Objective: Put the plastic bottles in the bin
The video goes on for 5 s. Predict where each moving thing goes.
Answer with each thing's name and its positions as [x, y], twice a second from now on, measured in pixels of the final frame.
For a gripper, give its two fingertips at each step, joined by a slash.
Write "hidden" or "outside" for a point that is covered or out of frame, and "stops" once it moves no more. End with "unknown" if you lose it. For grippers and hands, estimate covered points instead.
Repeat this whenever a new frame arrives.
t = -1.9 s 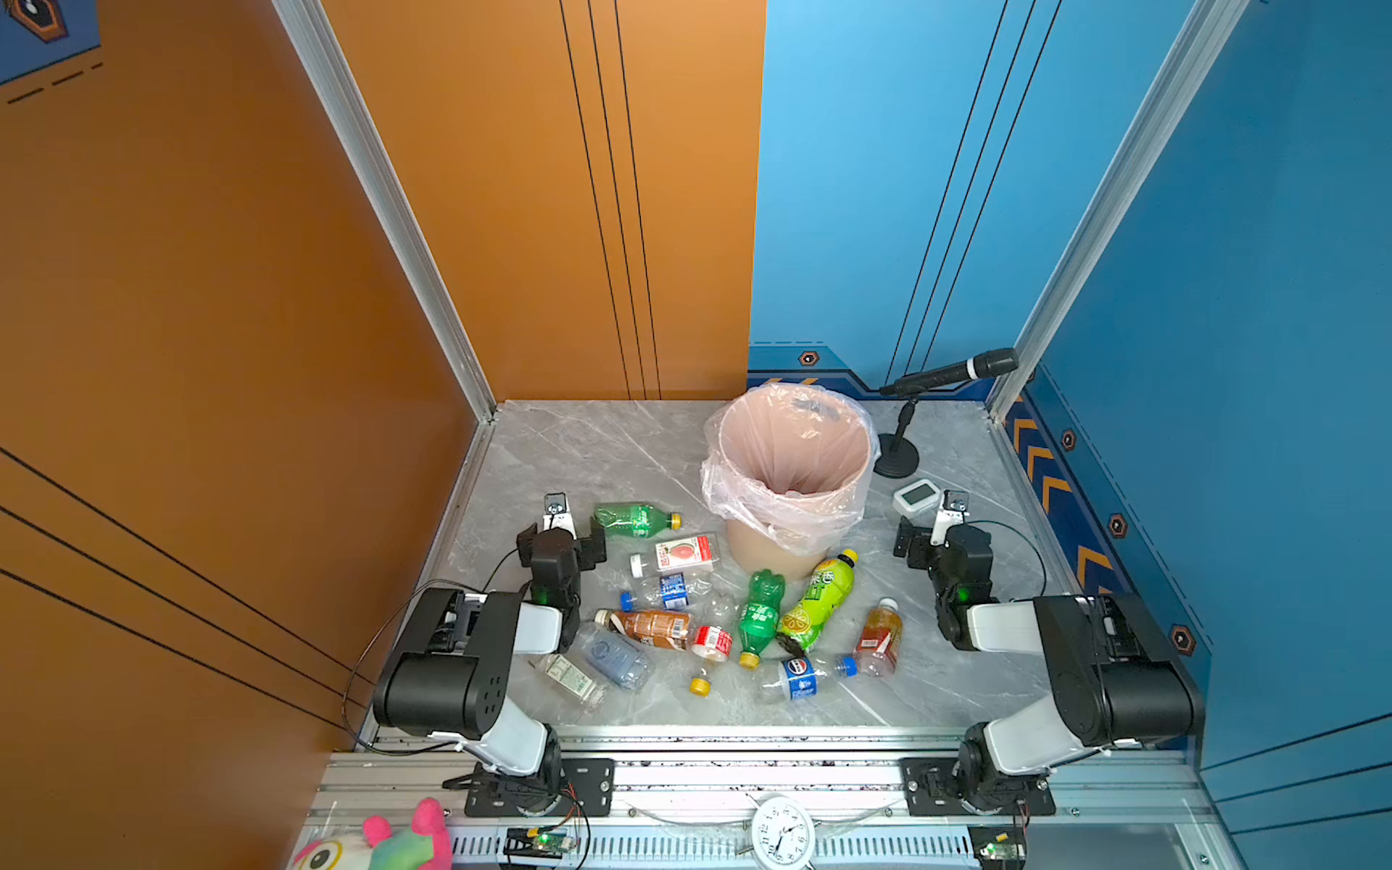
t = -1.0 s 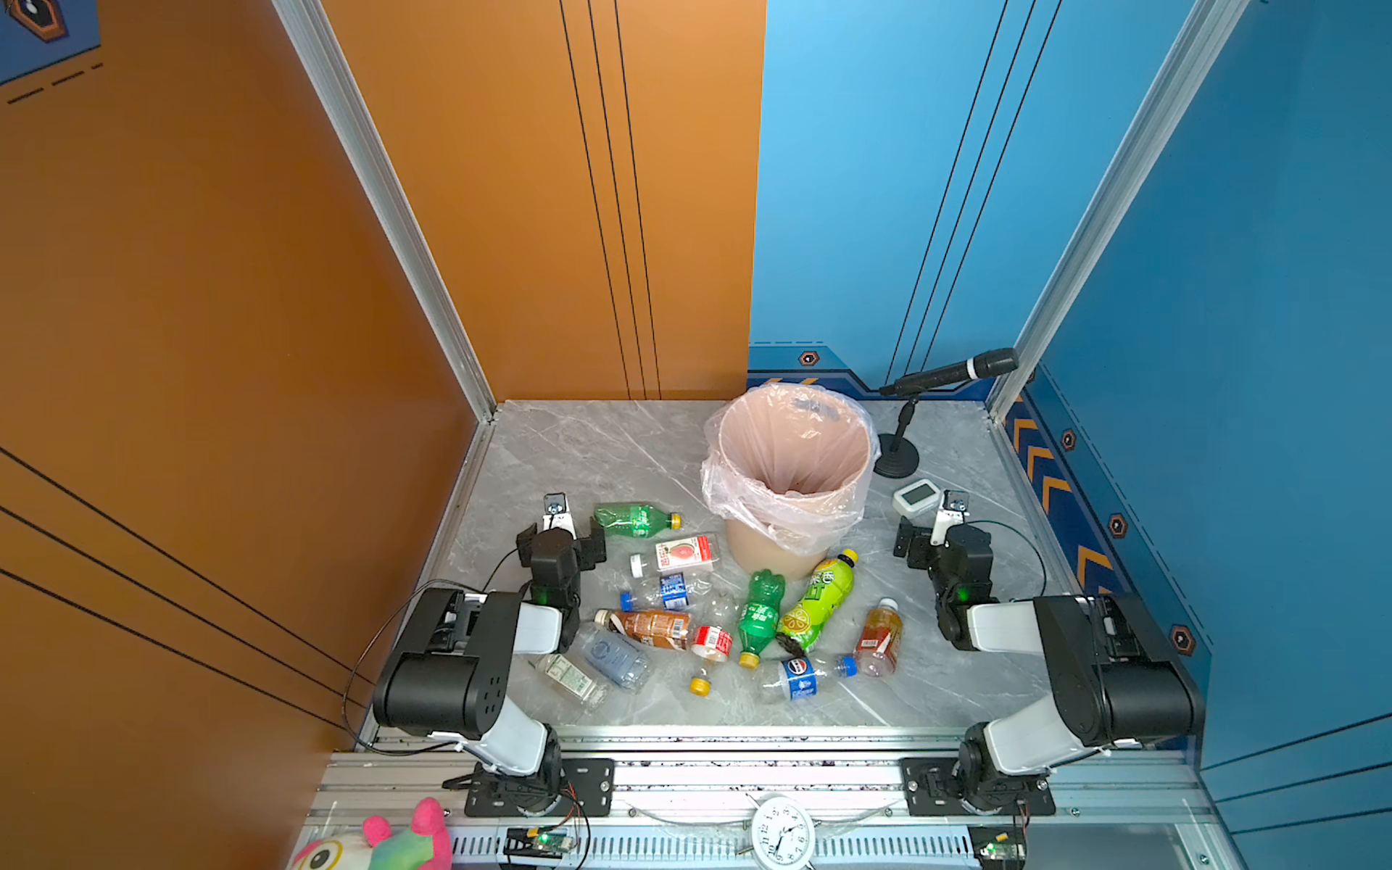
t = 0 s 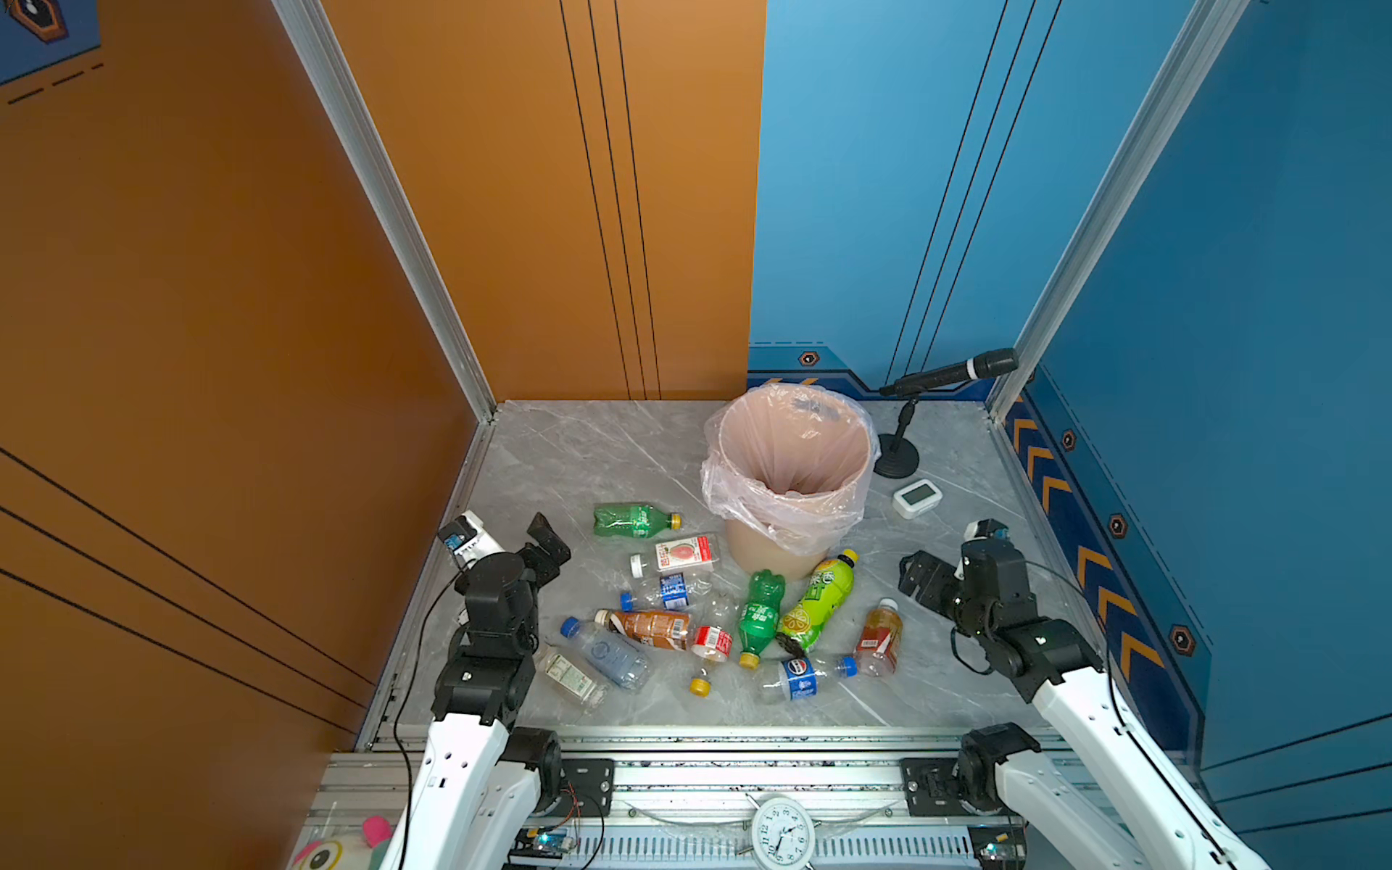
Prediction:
amber tea bottle: [879, 637] [879, 637] [888, 622] [863, 559] [816, 465] [786, 413] [779, 457] hidden hidden hidden hidden
robot's left gripper: [491, 551]/[542, 517] [510, 576]/[558, 541] [510, 584]/[556, 547] [511, 595]/[556, 558] [512, 614]/[556, 575] [513, 622]/[557, 580] [514, 628]/[557, 586] [531, 649]/[563, 613] [547, 679]/[581, 642] [549, 693]/[583, 656] [556, 699]/[586, 663]
robot's right gripper: [903, 562]/[952, 587] [866, 636]/[917, 655] [871, 631]/[902, 643] [915, 536]/[948, 549] [800, 407]/[836, 406] [774, 416]/[808, 413] [787, 422]/[845, 418] [867, 469]/[926, 481] [883, 468]/[939, 485] stops

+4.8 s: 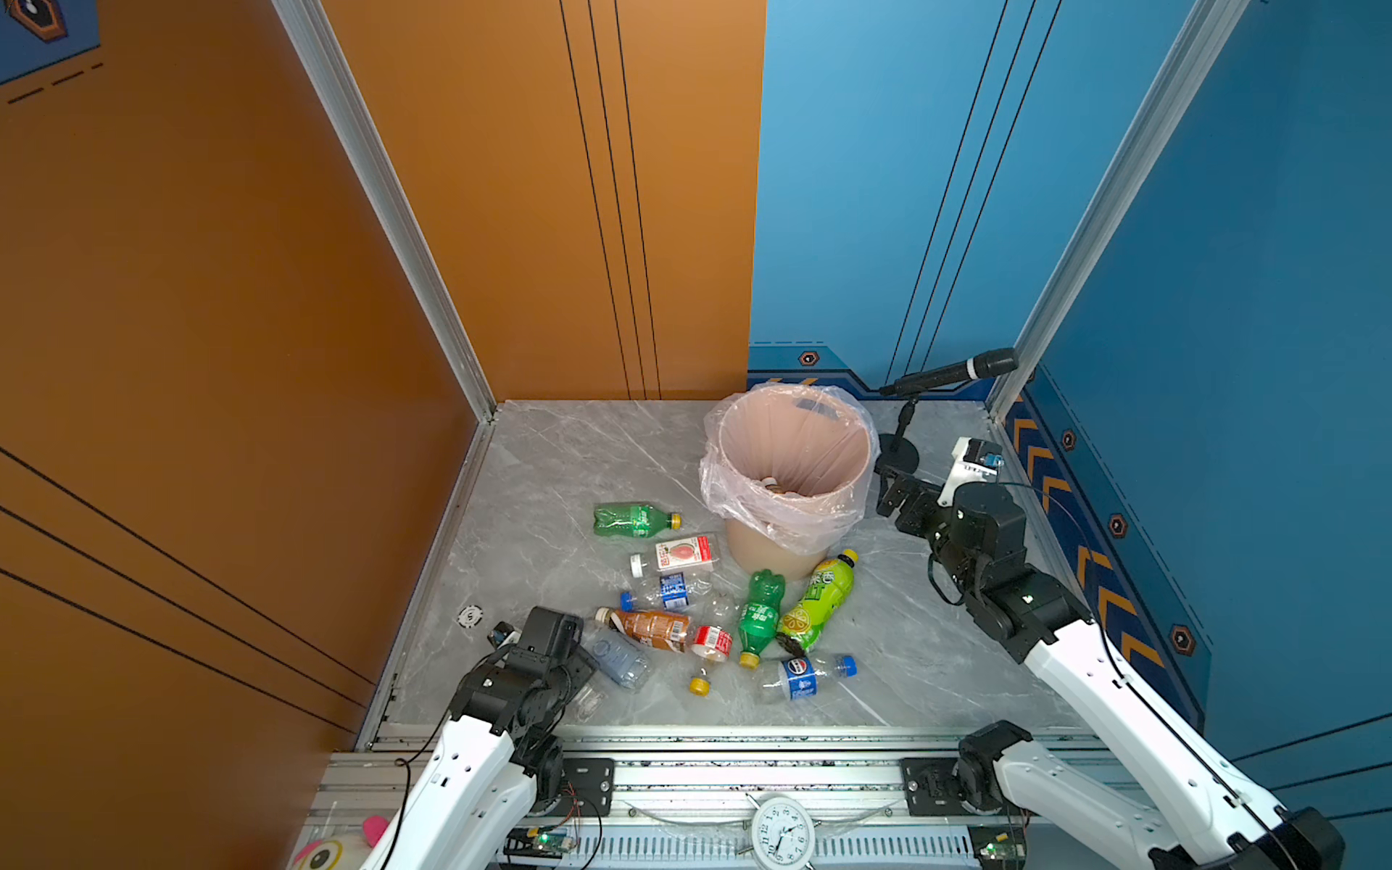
clear bottle with white cap: [565, 679] [556, 657] [551, 616] [593, 490] [731, 382] [808, 418] [800, 485] hidden hidden hidden hidden
robot's left gripper: [553, 699]/[585, 661] [561, 687]/[584, 657] [551, 641]/[572, 615] [588, 507]/[616, 493] [740, 391]/[773, 397] [797, 408]/[827, 418] [774, 412]/[829, 432] [616, 503]/[677, 505] [563, 573]/[618, 555] [557, 579]/[611, 558] [552, 589]/[604, 564]
robot's right gripper: [885, 470]/[941, 487] [893, 471]/[948, 491] [905, 475]/[959, 497] [909, 481]/[964, 504] [915, 490]/[969, 513] [920, 491]/[974, 515] [919, 494]/[972, 518] [898, 516]/[946, 543] [834, 565]/[880, 590] [811, 577]/[854, 605] [807, 586]/[842, 610]

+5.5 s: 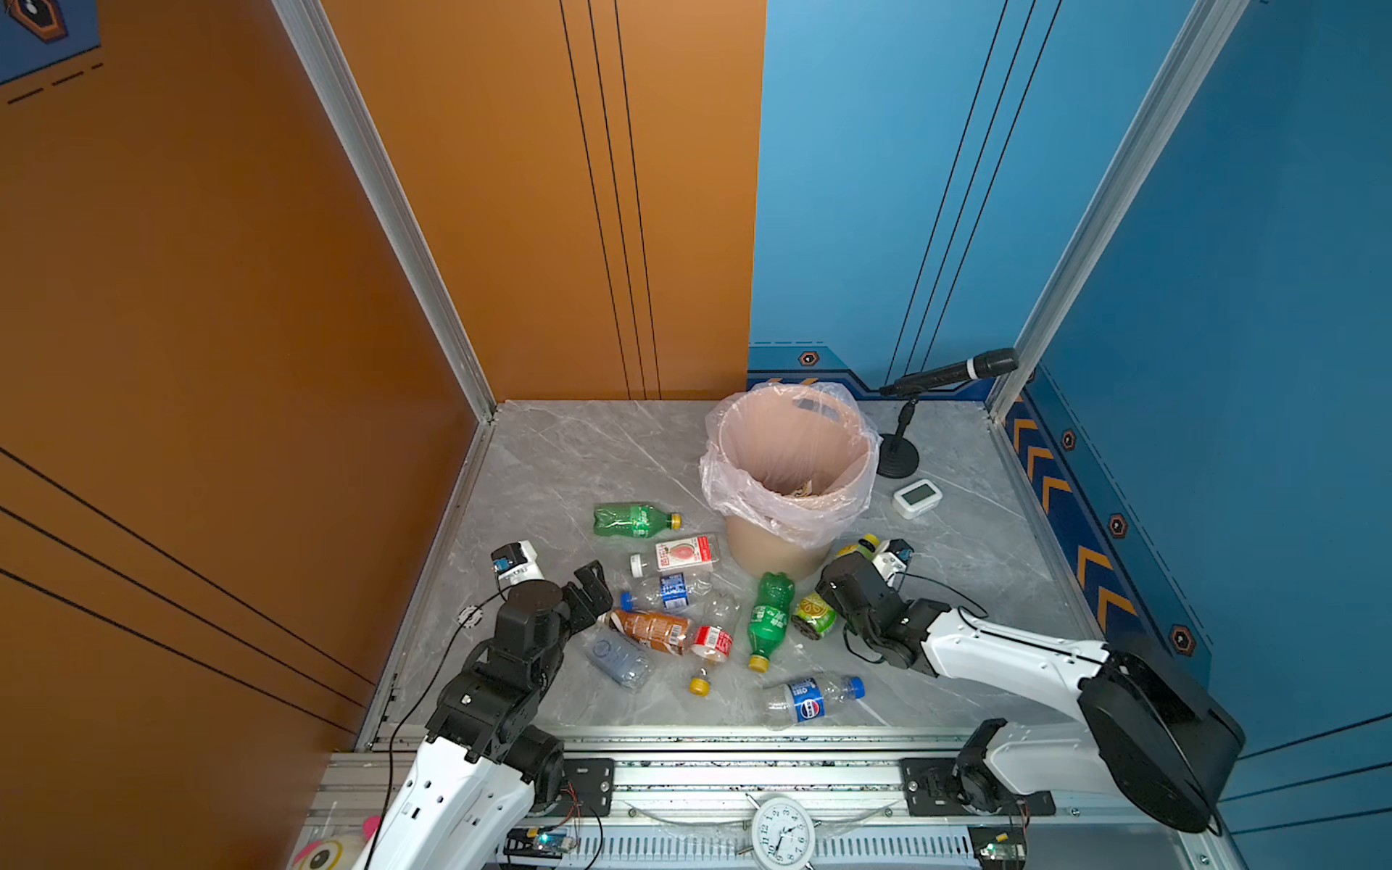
yellow-green bottle: [835, 589] [929, 561] [917, 486] [853, 379] [792, 406] [780, 439] [782, 469] stops
robot's left gripper: [549, 592]/[599, 566] [553, 596]/[602, 569] [553, 599]/[601, 571] [550, 610]/[598, 580] [546, 615]/[593, 584] [546, 616]/[592, 585] [551, 622]/[596, 590] [569, 654]/[609, 619] [583, 669]/[623, 635] [592, 669]/[626, 638] [596, 665]/[627, 636]
robot's right gripper: [827, 570]/[852, 592] [918, 544]/[940, 567] [938, 481]/[969, 499] [828, 369]/[863, 375] [772, 385]/[807, 386] [781, 397]/[841, 400] [888, 522]/[946, 542] [881, 531]/[938, 553] stops

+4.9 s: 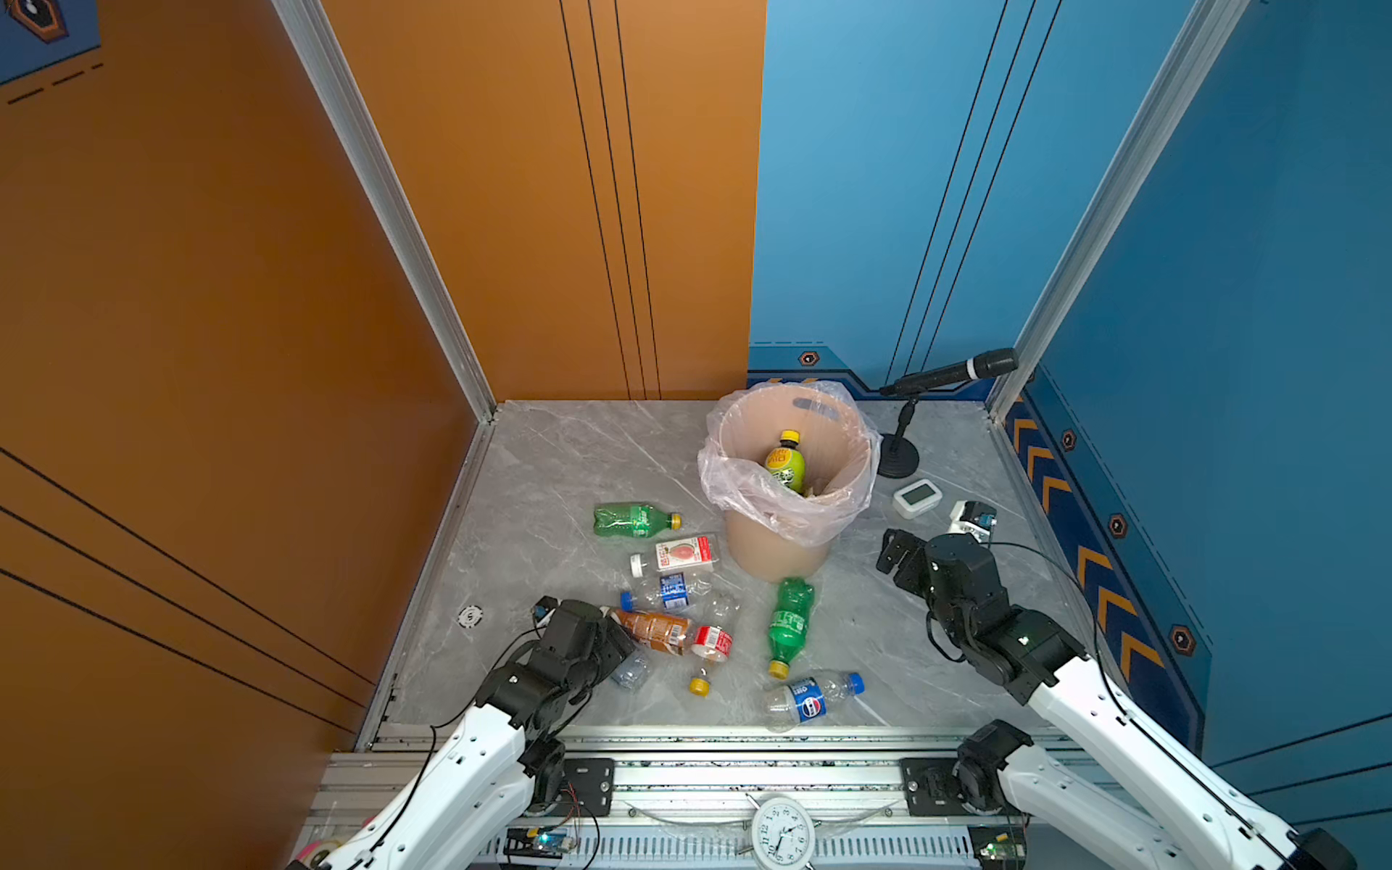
clear water bottle with blue cap: [611, 655] [607, 646] [592, 572] [664, 436] [762, 395] [802, 457] [811, 475] stops
brown coffee bottle: [650, 629] [650, 626] [646, 637] [636, 647] [628, 654] stops
robot's left gripper: [594, 666]/[628, 634] [593, 656]/[618, 630] [581, 581]/[607, 564] [652, 436]/[680, 432] [774, 384]/[802, 389] [781, 389]/[833, 400] [700, 393]/[761, 410] [580, 545]/[638, 539] [569, 552]/[624, 539] [565, 560]/[617, 545] [564, 562]/[615, 547]
robot's right gripper: [888, 533]/[942, 558] [886, 533]/[941, 558] [887, 531]/[941, 556] [889, 527]/[942, 553] [895, 527]/[948, 554] [896, 530]/[948, 557] [896, 532]/[947, 560] [877, 541]/[927, 569] [831, 598]/[880, 627] [812, 654]/[857, 696] [798, 664]/[834, 703]

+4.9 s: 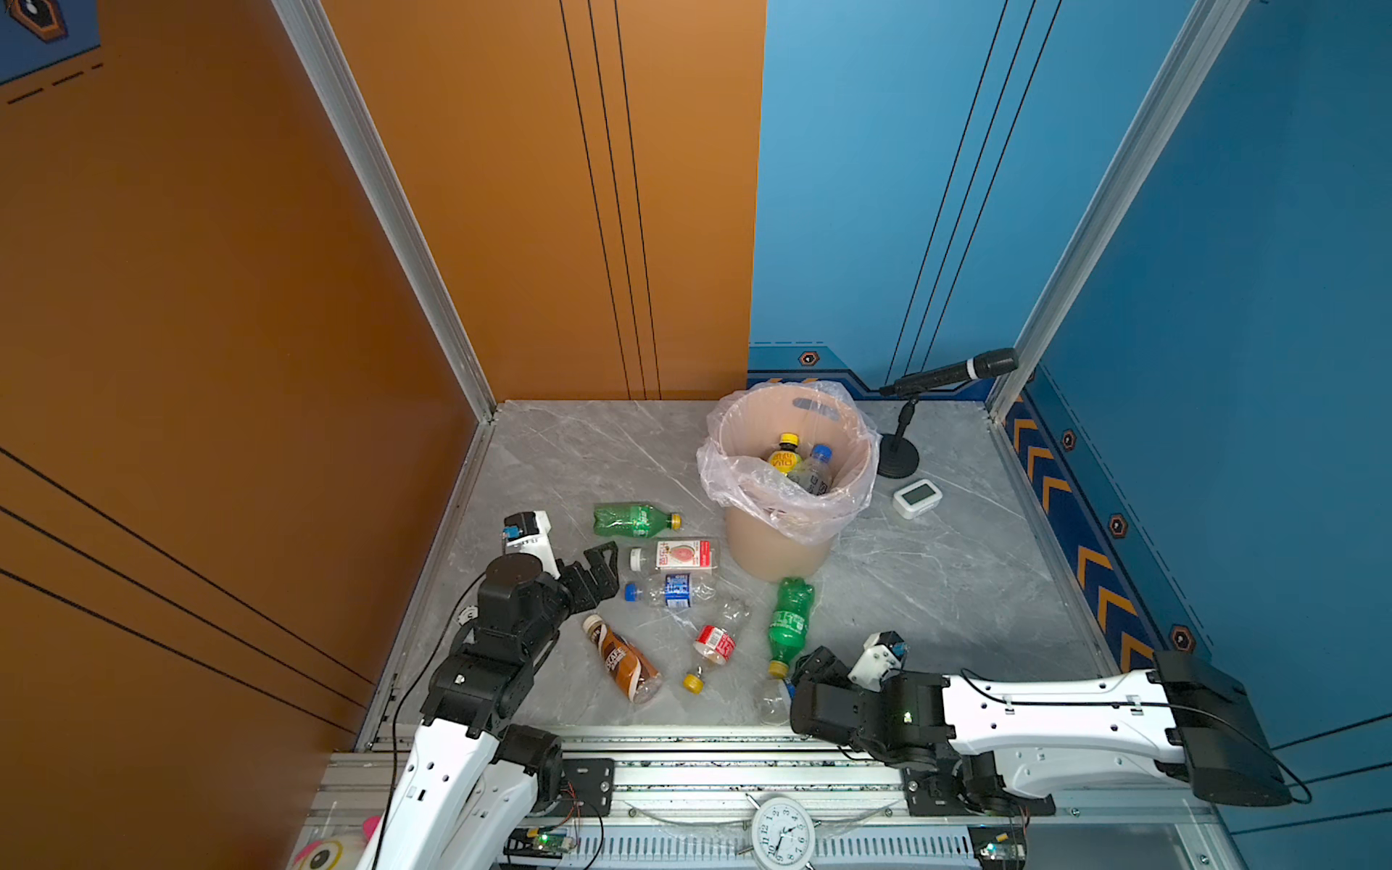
clear Pepsi bottle with blue label: [809, 696] [803, 687] [796, 676] [824, 626] [918, 546] [922, 439] [848, 413] [809, 474] [796, 500] stops
robot's left gripper: [564, 562]/[615, 547] [564, 562]/[614, 546] [562, 563]/[611, 545] [563, 568]/[612, 549] [563, 579]/[610, 557] [561, 597]/[607, 571] [559, 599]/[604, 571] [559, 599]/[604, 571] [567, 611]/[610, 581] [593, 652]/[631, 620] [610, 674]/[651, 645]
robot's right gripper: [800, 663]/[838, 704] [786, 666]/[815, 702] [789, 657]/[811, 687] [814, 609]/[837, 635] [907, 533]/[933, 557] [905, 428]/[940, 441] [835, 400]/[871, 404] [822, 397]/[888, 404] [873, 513]/[933, 529] [877, 522]/[933, 543] [874, 518]/[930, 540]

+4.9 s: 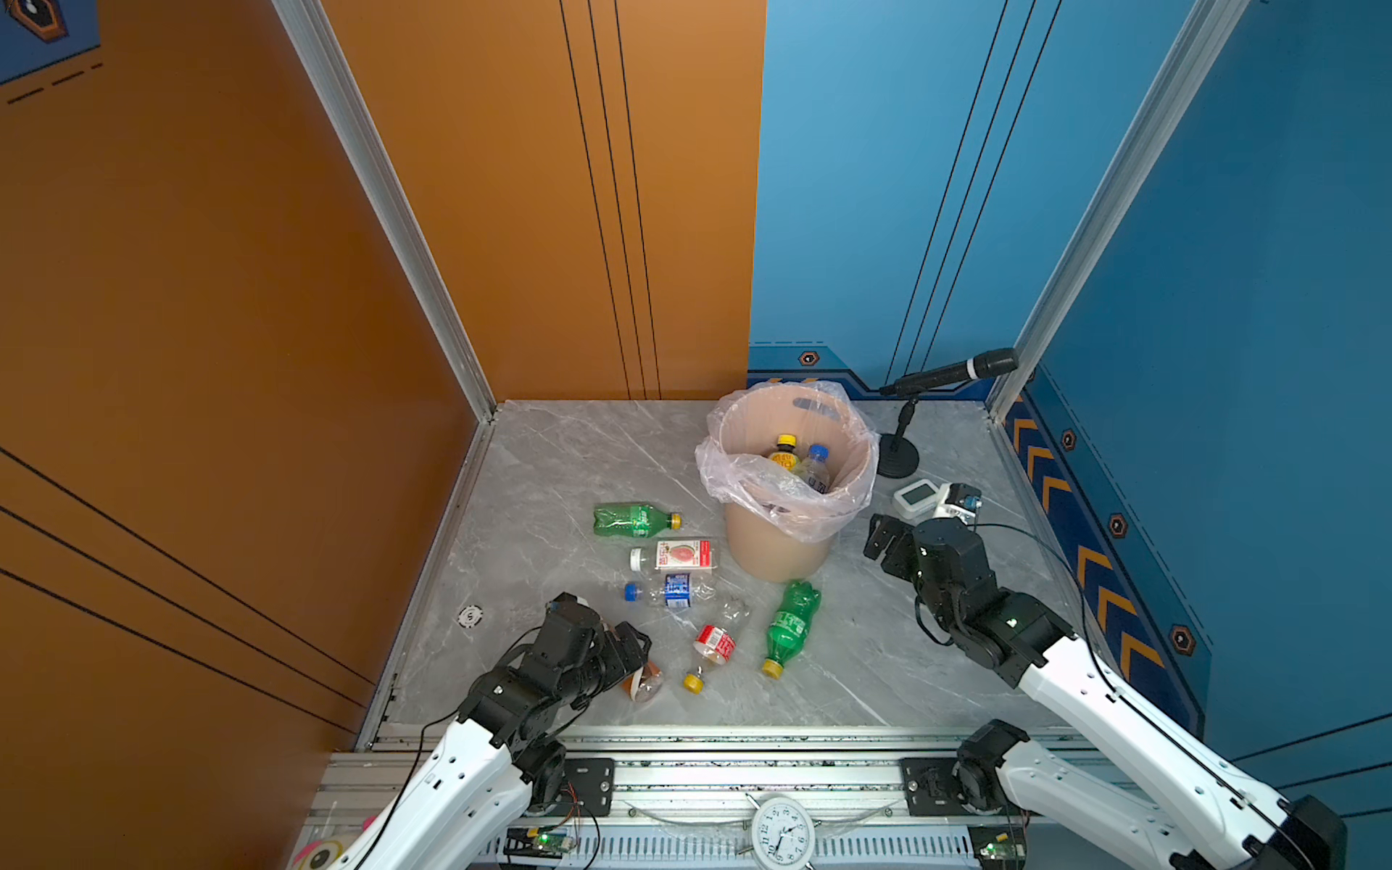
brown coffee bottle: [622, 659] [631, 654] [626, 633] [605, 552] [650, 437] [722, 361] [757, 374] [759, 420] [757, 442] stops
robot's left gripper: [608, 672]/[649, 643] [620, 670]/[650, 647] [620, 646]/[643, 627] [600, 571]/[624, 559] [641, 455]/[670, 453] [713, 376]/[742, 380] [752, 378]/[781, 384] [730, 375]/[786, 390] [615, 549]/[670, 550] [589, 575]/[642, 567] [582, 579]/[634, 566]
robot's right gripper: [874, 518]/[930, 540] [881, 519]/[935, 542] [882, 519]/[937, 543] [883, 520]/[937, 544] [891, 516]/[944, 542] [896, 516]/[949, 542] [900, 517]/[953, 544] [901, 517]/[954, 544] [892, 530]/[942, 559] [844, 571]/[893, 596] [794, 598]/[845, 621]

